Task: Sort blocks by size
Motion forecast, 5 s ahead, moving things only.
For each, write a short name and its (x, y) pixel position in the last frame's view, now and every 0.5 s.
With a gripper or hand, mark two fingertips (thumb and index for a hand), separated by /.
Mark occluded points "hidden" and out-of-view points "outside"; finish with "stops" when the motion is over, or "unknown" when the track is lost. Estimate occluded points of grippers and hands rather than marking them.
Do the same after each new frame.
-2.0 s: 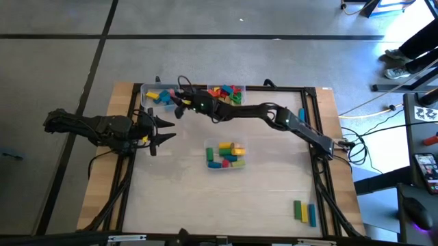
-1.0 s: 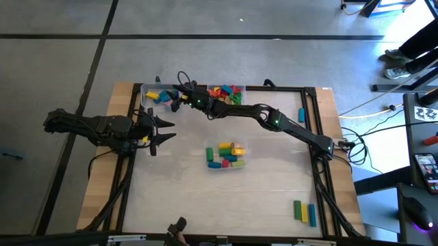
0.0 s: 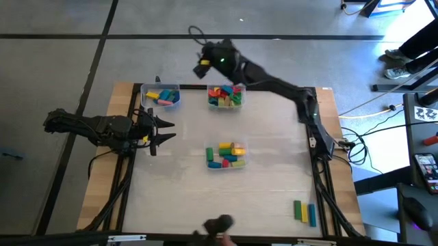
blue block: hidden (301, 115) (301, 115) (301, 115) (301, 115) (301, 115) (300, 115) (291, 120) stops
robot's right gripper: (197, 52)/(206, 44) (251, 52)/(258, 46) (278, 68)/(282, 64) (295, 89)/(299, 85) (302, 110)/(306, 107) (303, 113)/(303, 112) (301, 115)/(301, 115) (283, 128)/(283, 127) (286, 120)/(287, 119) (282, 116)/(291, 112) (282, 123)/(288, 120)

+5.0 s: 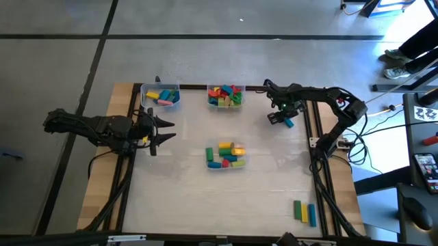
blue block: (288, 122) hidden hidden (221, 99) (198, 94) (179, 89) (171, 92) (172, 100) stops
robot's right gripper: (282, 123)/(288, 120) (280, 121)/(284, 120) (252, 106)/(255, 104) (220, 97)/(223, 94) (198, 93)/(200, 90) (174, 87)/(176, 84) (169, 89)/(173, 85) (174, 84)/(179, 74) (205, 96)/(210, 84) (233, 148)/(235, 133) (245, 181)/(247, 167)

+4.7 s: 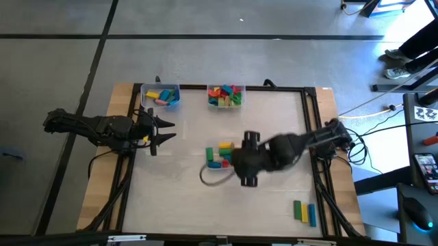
robot's right gripper: (238, 165)/(239, 150) (253, 188)/(258, 175) (287, 202)/(297, 194) (299, 206)/(310, 200) (298, 211)/(301, 208) (291, 201)/(291, 200) (272, 188)/(273, 188) (278, 196)/(280, 193) (282, 196)/(284, 184) (280, 194)/(280, 185) (277, 194)/(277, 189)

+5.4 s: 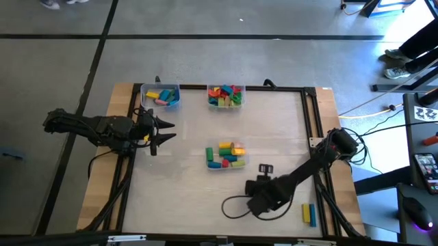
long green block: hidden hidden hidden (192, 106) (183, 98) (174, 94) (173, 97) (170, 101) stops
robot's right gripper: (259, 188)/(259, 184) (237, 162)/(237, 157) (208, 130)/(210, 125) (193, 110)/(196, 106) (181, 100)/(183, 96) (170, 90)/(172, 86) (170, 93)/(175, 86) (170, 84)/(177, 76) (189, 86)/(195, 76) (225, 129)/(228, 118) (246, 170)/(249, 157)

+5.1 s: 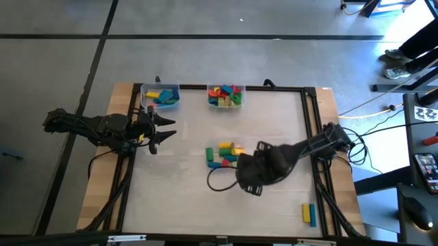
long yellow block: (306, 213) (306, 213) (306, 213) hidden hidden hidden hidden hidden (274, 191) stops
robot's right gripper: (250, 174)/(254, 162) (280, 196)/(286, 186) (302, 215)/(306, 208) (310, 215)/(310, 215) (307, 211)/(307, 211) (282, 196)/(282, 196) (288, 199)/(288, 199) (315, 214)/(315, 214) (306, 213)/(306, 212) (291, 203)/(291, 203) (286, 196)/(286, 196)

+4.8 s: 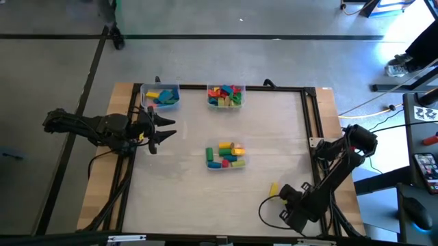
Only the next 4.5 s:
long blue block: hidden hidden (289, 184) (285, 178) (282, 176) (279, 175) (275, 174) (266, 171) (248, 165) (230, 158)
hand on the left: outside outside outside (9, 42)/(16, 49) (1, 74)/(3, 81) outside outside outside outside (10, 103)/(14, 108)
robot's left gripper: (175, 122)/(176, 131) (182, 126)/(183, 135) (194, 133)/(195, 141) (195, 136)/(196, 145) (195, 136)/(196, 145) (195, 136)/(196, 145) (194, 136)/(196, 145) (195, 136)/(196, 144) (206, 142)/(207, 149) (216, 145)/(217, 152)
robot's right gripper: (291, 203)/(291, 203) (285, 178)/(285, 178) (285, 169)/(286, 168) (284, 183)/(294, 178) (281, 177)/(288, 173) (278, 182)/(286, 177) (279, 179)/(283, 175) (262, 173)/(266, 168) (234, 159)/(237, 153) (226, 157)/(228, 152)

